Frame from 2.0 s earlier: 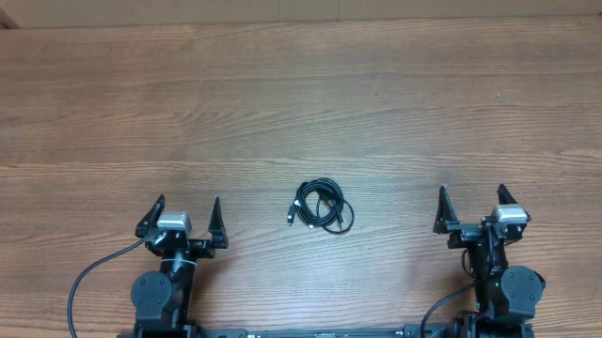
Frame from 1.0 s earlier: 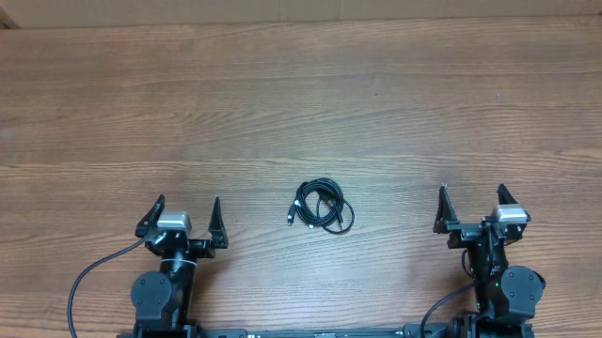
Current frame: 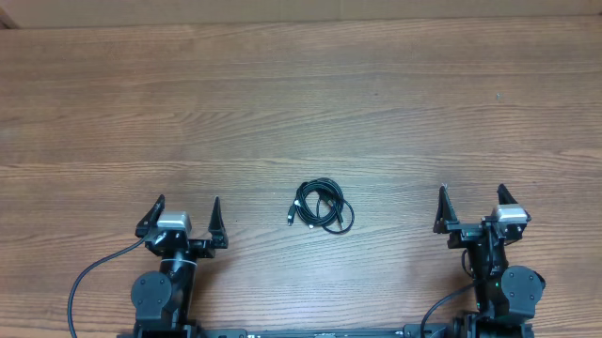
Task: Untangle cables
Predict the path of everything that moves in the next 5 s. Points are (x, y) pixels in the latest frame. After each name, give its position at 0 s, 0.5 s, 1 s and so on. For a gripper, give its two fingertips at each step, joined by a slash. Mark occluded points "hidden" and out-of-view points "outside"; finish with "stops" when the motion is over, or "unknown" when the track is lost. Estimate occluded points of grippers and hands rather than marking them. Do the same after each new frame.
black cable with silver plugs: (321, 205) (321, 205) (321, 205) (321, 205) (321, 205) (321, 205) (321, 205) (321, 205) (310, 206) (284, 213) (293, 223)
black USB cable: (319, 204) (319, 204) (319, 204) (319, 204) (319, 204) (319, 204) (319, 204) (319, 204) (308, 205) (282, 212) (290, 222)
robot's left gripper: (165, 198)/(216, 200) (165, 198)/(216, 200) (180, 196)/(229, 204) (181, 201)/(231, 213) (182, 180)/(232, 189) (229, 166)/(273, 178) (261, 186)/(299, 195) (279, 191)/(306, 199) (291, 197)/(292, 197) (252, 209)/(252, 209) (241, 216)/(286, 210)

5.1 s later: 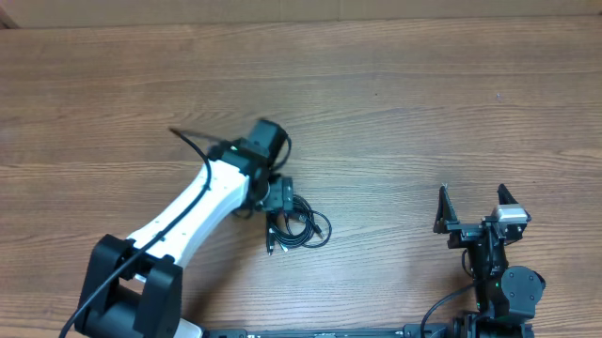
black cable with silver plugs: (296, 224) (296, 224) (296, 224) (299, 222) (296, 208) (292, 196) (289, 200) (286, 204) (287, 203) (295, 201) (307, 205)
black USB cable: (293, 223) (293, 223) (293, 223) (296, 221) (294, 208) (290, 196) (287, 198) (284, 202) (285, 201) (293, 198) (305, 200)
robot's left gripper: (244, 199)/(283, 200) (274, 184)/(290, 204) (281, 201)/(291, 216) (287, 215)/(287, 215) (280, 181)/(280, 181) (274, 194)/(274, 194) (277, 195)/(277, 195) (272, 205)/(272, 205) (277, 207)/(278, 206) (276, 205)/(276, 205) (229, 197)/(257, 179)
robot's right gripper: (445, 189)/(498, 186) (445, 189)/(498, 186) (445, 189)/(498, 186) (445, 188)/(497, 186) (429, 193)/(445, 195) (409, 202)/(421, 221) (364, 199)/(371, 213) (312, 213)/(325, 226) (286, 213)/(295, 219) (295, 214)/(295, 214) (320, 204)/(320, 204)

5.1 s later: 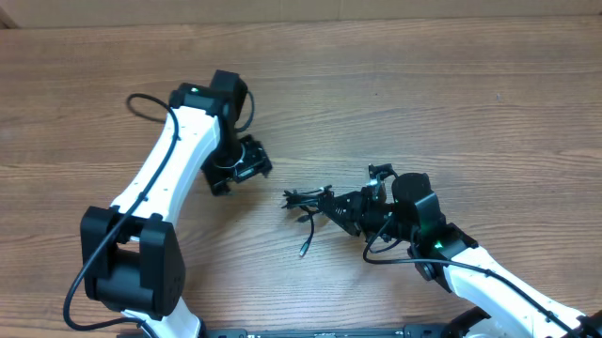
black cable with silver plugs: (309, 206) (316, 214) (321, 211) (326, 217) (309, 193) (303, 177) (312, 182) (307, 171) (300, 158) (305, 157) (320, 160)
black USB cable: (308, 201) (315, 210) (320, 207) (326, 214) (307, 190) (299, 174) (309, 178) (301, 166) (294, 155) (301, 157) (317, 160)
robot's left gripper: (237, 192)/(268, 177) (281, 183)/(308, 192) (308, 168)/(325, 200) (315, 203)/(322, 218) (293, 177)/(293, 177) (279, 169)/(279, 169) (297, 174)/(297, 174) (304, 174)/(304, 174) (264, 144)/(265, 144) (290, 154)/(291, 154) (309, 158)/(309, 158)
robot's right gripper: (321, 207)/(321, 207) (337, 211)/(337, 211) (341, 211)/(341, 211) (340, 211)/(340, 211) (362, 238)/(362, 238) (361, 188)/(373, 202) (330, 186)/(340, 202) (339, 184)/(339, 184) (378, 194)/(379, 196) (344, 175)/(360, 171) (324, 180)/(339, 210)

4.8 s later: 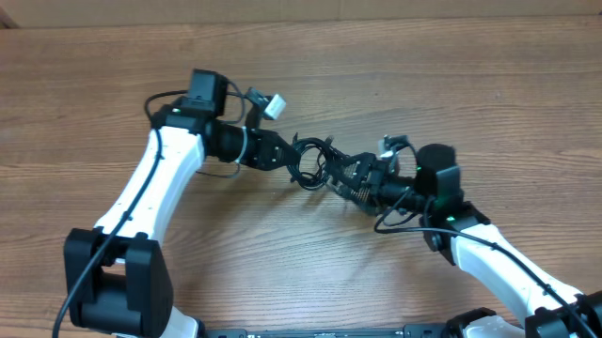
black cable with silver plugs: (314, 162) (328, 157) (321, 153) (323, 156) (310, 153) (305, 154) (296, 164) (304, 196) (307, 232) (294, 229) (294, 229)
black USB cable: (311, 162) (325, 156) (317, 150) (319, 153) (308, 150) (300, 152) (286, 160) (294, 191) (297, 227) (282, 224) (281, 224)
robot's left gripper: (300, 157)/(300, 157) (312, 151)/(312, 151) (303, 147)/(303, 147) (304, 150)/(305, 150) (297, 147)/(297, 147) (302, 148)/(302, 148) (264, 144)/(265, 144) (285, 188)/(285, 188) (308, 199)/(308, 200) (265, 172)/(282, 179) (258, 191)/(289, 204)
robot's right gripper: (326, 169)/(339, 188) (345, 193)/(346, 196) (359, 180)/(373, 203) (345, 182)/(353, 214) (329, 169)/(335, 198) (334, 182)/(334, 182) (362, 201)/(375, 212) (346, 183)/(357, 170) (312, 207)/(315, 200) (319, 209)/(344, 205) (367, 195)/(394, 211)

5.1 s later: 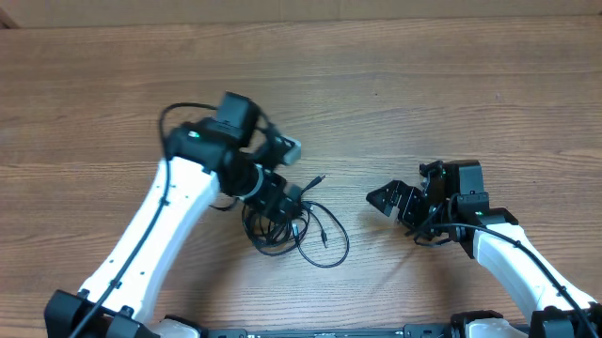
black cable with silver plugs: (294, 229) (294, 229) (309, 208) (312, 178) (337, 156) (374, 144) (390, 164) (414, 195) stops
black USB cable: (280, 223) (280, 223) (292, 197) (306, 174) (317, 144) (310, 126) (268, 139) (296, 184) stops
robot's left gripper: (268, 192)/(301, 212) (282, 218)/(298, 229) (304, 167)/(304, 167) (319, 139)/(319, 139) (323, 105)/(323, 105) (232, 102)/(232, 101) (162, 114)/(168, 113) (178, 123)/(225, 106) (256, 144)/(295, 127) (273, 143)/(311, 128) (280, 153)/(321, 135)
robot's right gripper: (369, 200)/(397, 216) (369, 205)/(397, 221) (360, 205)/(382, 216) (313, 198)/(340, 199) (344, 175)/(374, 196) (449, 178)/(474, 213) (495, 186)/(518, 226) (463, 177)/(489, 211) (440, 150)/(457, 167) (388, 162)/(423, 166) (386, 188)/(387, 188)

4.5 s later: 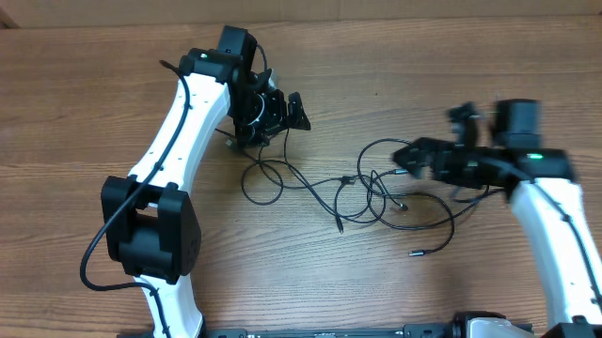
black cable with silver plugs: (414, 194) (418, 192) (421, 191) (404, 198) (374, 199) (362, 196) (362, 196) (367, 193) (449, 168) (495, 156) (428, 177)
black USB cable: (296, 184) (301, 185) (306, 186) (276, 184) (247, 184) (260, 189) (269, 194) (265, 189) (262, 184) (251, 184) (231, 189)
robot's left gripper: (273, 143)/(311, 128) (280, 153)/(321, 135) (295, 200)/(318, 190) (228, 197)/(233, 194) (191, 197)/(203, 187) (222, 168)/(260, 149) (256, 202)/(292, 175) (272, 214)/(278, 209) (228, 214)/(228, 214) (168, 220)/(168, 219) (152, 223)/(152, 223)
robot's right gripper: (388, 162)/(423, 166) (386, 188)/(387, 188) (414, 130)/(414, 130) (503, 124)/(517, 132) (431, 170)/(464, 194) (412, 194)/(412, 194) (412, 193)/(412, 193) (413, 190)/(413, 190) (543, 100)/(543, 100) outside outside

